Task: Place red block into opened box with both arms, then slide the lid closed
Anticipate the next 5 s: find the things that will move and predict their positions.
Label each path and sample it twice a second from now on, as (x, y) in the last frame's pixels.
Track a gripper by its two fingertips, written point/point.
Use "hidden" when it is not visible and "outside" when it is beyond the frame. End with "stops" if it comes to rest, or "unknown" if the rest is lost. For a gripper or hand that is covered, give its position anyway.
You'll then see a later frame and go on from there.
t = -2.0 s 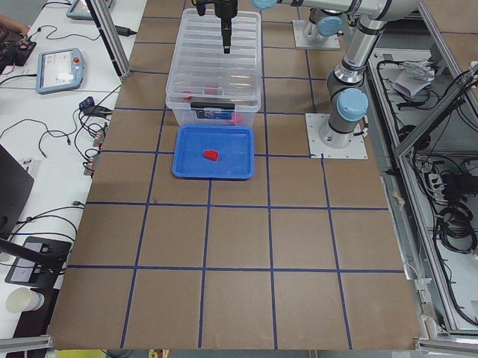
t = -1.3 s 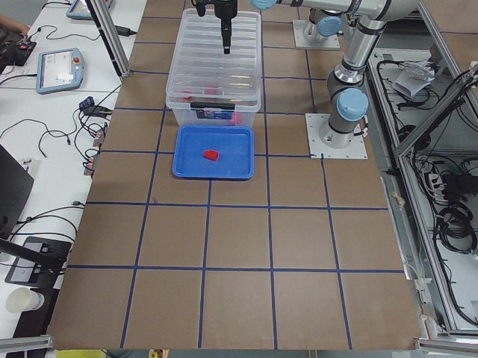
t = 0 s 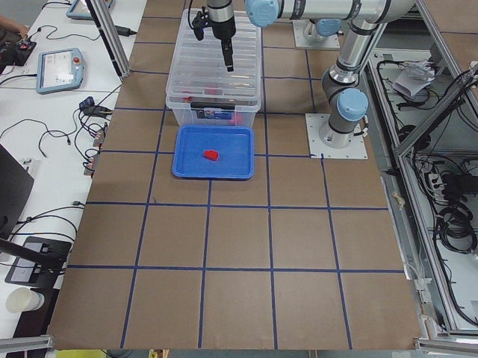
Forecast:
red block: (211, 155) (211, 155) (211, 155) (210, 155) (210, 155) (210, 154) (203, 141) (196, 124) (198, 103) (200, 83) (203, 88)
translucent ribbed box lid: (217, 54) (217, 53) (217, 52) (218, 45) (219, 36) (219, 27) stops
robot's left gripper: (227, 78)/(226, 62) (211, 117)/(215, 98) (205, 143)/(212, 125) (211, 157)/(217, 140) (214, 163)/(220, 146) (215, 162)/(219, 152) (210, 156)/(212, 150) (203, 132)/(205, 125) (204, 99)/(205, 93) (210, 83)/(210, 78) (209, 91)/(209, 86)
robot's right gripper: (222, 14)/(223, 4) (219, 16)/(220, 5) (220, 15)/(220, 3) (220, 10)/outside (220, 3)/outside outside outside outside outside outside outside

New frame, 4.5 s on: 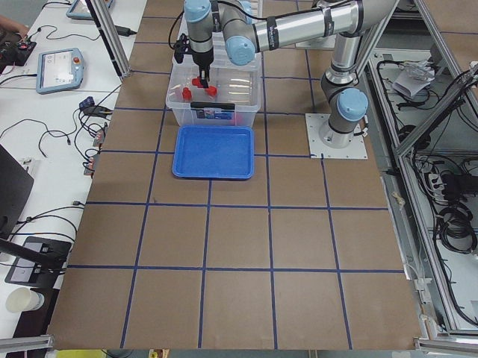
red block: (199, 83) (203, 88) (206, 93) (208, 98) (210, 101) hidden hidden hidden hidden hidden hidden
robot's left gripper: (210, 83)/(210, 77) (209, 91)/(209, 85) (212, 97)/(212, 92) (215, 103)/(215, 97) (216, 107)/(216, 101) (215, 109)/(215, 98) (209, 98)/(210, 83) (212, 75)/(212, 59) (217, 64)/(218, 49) (220, 61)/(222, 46) (220, 59)/(222, 45)

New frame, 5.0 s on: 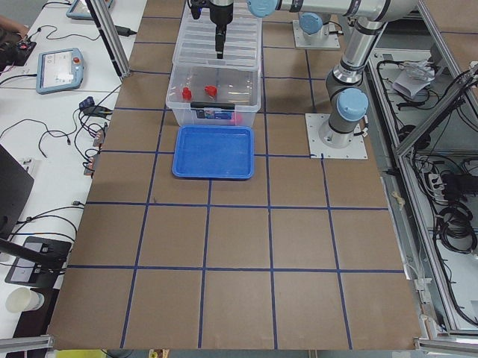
translucent ribbed box lid: (220, 25) (220, 28) (220, 31) (219, 38) (218, 46) (217, 52) stops
robot's right gripper: outside outside outside (228, 3)/outside (227, 10)/outside (227, 11)/(227, 1) (222, 2)/outside outside stops

